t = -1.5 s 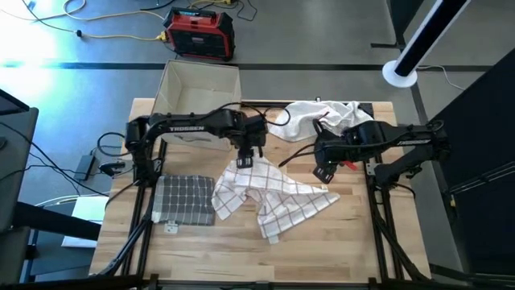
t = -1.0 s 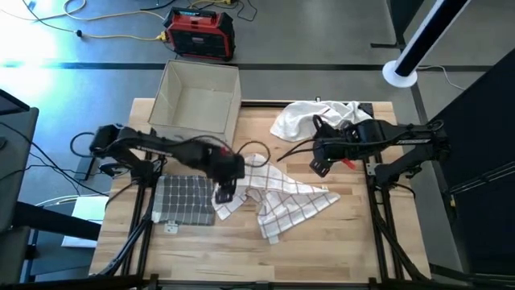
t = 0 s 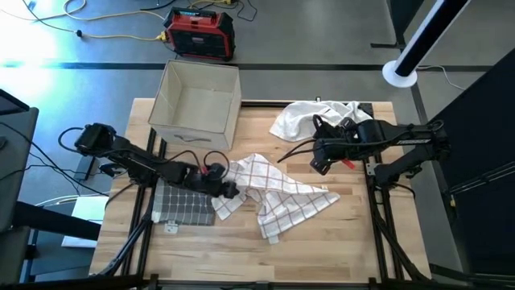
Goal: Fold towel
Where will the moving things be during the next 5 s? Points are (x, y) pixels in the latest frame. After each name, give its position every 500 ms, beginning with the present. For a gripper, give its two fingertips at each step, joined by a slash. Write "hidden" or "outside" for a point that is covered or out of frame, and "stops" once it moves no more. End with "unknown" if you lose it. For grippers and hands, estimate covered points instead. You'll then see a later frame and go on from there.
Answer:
white towel with red checks: (270, 196) (271, 196) (272, 197) (270, 198) (258, 202) (254, 204) (255, 205) (255, 204) (255, 202) (259, 193) (259, 179)
left gripper: (238, 193)/(225, 197) (240, 196)/(230, 199) (241, 198)/(236, 201) (237, 197)/(234, 200) (210, 186)/(207, 188) (207, 180)/(205, 183) (212, 182)/(210, 184) (211, 184)/(209, 186) (210, 180)/(208, 183) (210, 164)/(208, 167) (199, 143)/(197, 146)
right gripper: (321, 165)/(316, 157) (321, 165)/(316, 157) (321, 165)/(316, 157) (321, 168)/(316, 160) (319, 184)/(315, 176) (310, 223)/(304, 213) (288, 247)/(282, 237) (277, 245)/(272, 239) (281, 234)/(278, 231) (308, 195)/(306, 192) (327, 169)/(326, 165)

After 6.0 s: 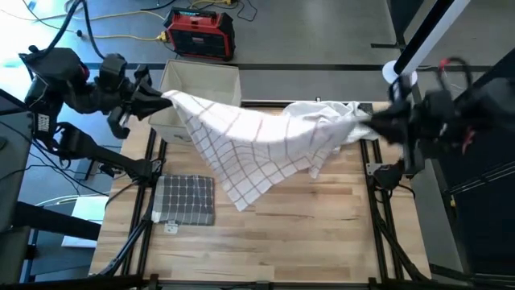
white towel with red checks: (257, 147) (275, 174) (284, 187) (296, 200) (292, 198) (288, 197) (285, 211) (284, 214) stops
left gripper: (172, 100)/(171, 104) (160, 118)/(157, 122) (171, 113)/(169, 117) (228, 131)/(226, 135) (231, 131)/(230, 134) (236, 132)/(234, 135) (219, 172)/(216, 174) (221, 202)/(218, 205) (217, 219)/(215, 221) (218, 224)/(211, 227) (221, 216)/(212, 219)
right gripper: (361, 123)/(361, 119) (409, 163)/(409, 158) (425, 163)/(425, 159) (383, 132)/(384, 129) (365, 137)/(366, 133) (348, 144)/(349, 141) (342, 201)/(342, 198) (341, 227)/(341, 224) (339, 239)/(339, 236) (342, 249)/(340, 242) (336, 257)/(332, 249)

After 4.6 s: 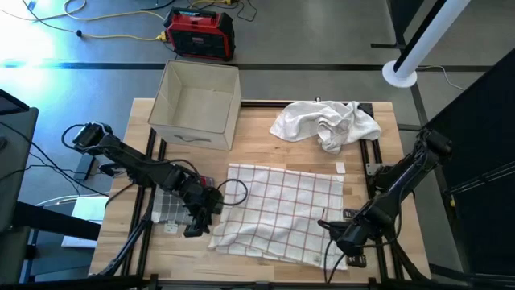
left gripper: (219, 225)/(210, 227) (221, 214)/(213, 217) (221, 200)/(213, 203) (220, 197)/(212, 200) stops
right gripper: (343, 251)/(340, 242) (335, 258)/(330, 251) (332, 263)/(325, 256) (330, 262)/(324, 256) (327, 261)/(323, 257) (328, 261)/(325, 258) (329, 261)/(325, 257) (332, 264)/(328, 258) (336, 267)/(333, 259) (332, 266)/(330, 261) (333, 267)/(331, 264)

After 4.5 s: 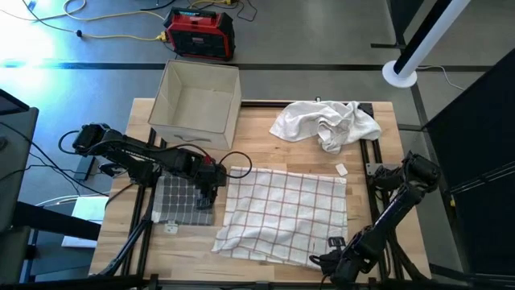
white towel with red checks: (284, 217) (287, 220) (288, 222) (288, 222) (288, 222) (288, 222) (288, 222) (289, 223) (289, 224) (289, 228) (289, 231)
left gripper: (222, 195)/(214, 198) (222, 195)/(214, 198) (222, 195)/(214, 198) (222, 195)/(214, 198) (222, 195)/(214, 198) (222, 195)/(214, 198) (222, 195)/(214, 198) (222, 195)/(214, 198) (223, 193)/(215, 196) (223, 192)/(215, 195) (220, 209)/(211, 212)

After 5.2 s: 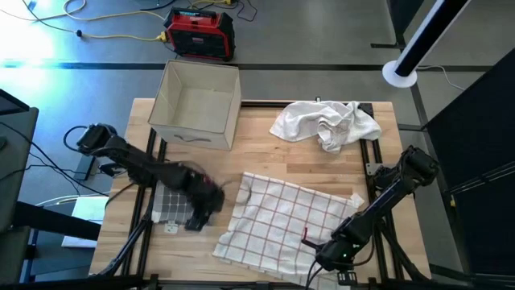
left gripper: (219, 220)/(209, 224) (223, 233)/(214, 238) (226, 246)/(218, 252) (230, 259)/(223, 267) (230, 258)/(228, 261) (229, 247)/(226, 251) (229, 235)/(224, 240) (227, 236)/(223, 242) stops
right gripper: (334, 268)/(332, 265) (336, 266)/(334, 262) (338, 263)/(336, 260) (340, 260)/(338, 257) (340, 259)/(338, 255) (340, 249)/(338, 244) (339, 236)/(336, 227) (329, 245)/(325, 236) (324, 251)/(319, 243) (323, 252)/(319, 246) (323, 253)/(320, 247)

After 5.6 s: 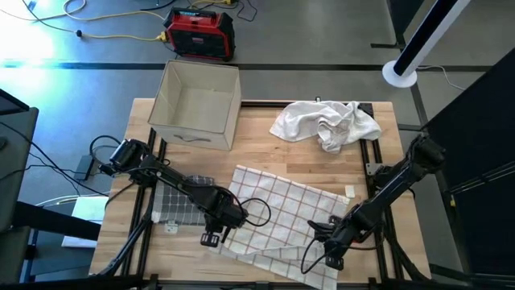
white towel with red checks: (282, 226) (282, 226) (282, 226) (284, 219) (286, 209) (288, 201) (287, 204) (285, 215) (284, 220) (284, 224) (283, 228)
left gripper: (225, 240)/(223, 242) (224, 236)/(221, 238) (229, 212)/(226, 214) (244, 153)/(242, 156) (247, 130)/(245, 132) (247, 119)/(245, 122) (242, 128)/(240, 130) (237, 152)/(234, 155) (230, 180)/(228, 183) (224, 208)/(221, 210) (219, 230)/(216, 233)
right gripper: (323, 253)/(321, 250) (325, 253)/(323, 250) (342, 236)/(341, 233) (357, 202)/(357, 198) (363, 178)/(364, 174) (371, 153)/(372, 150) (372, 168)/(373, 165) (369, 192)/(369, 188) (356, 222)/(356, 219) (343, 253)/(342, 249) (333, 277)/(331, 274)

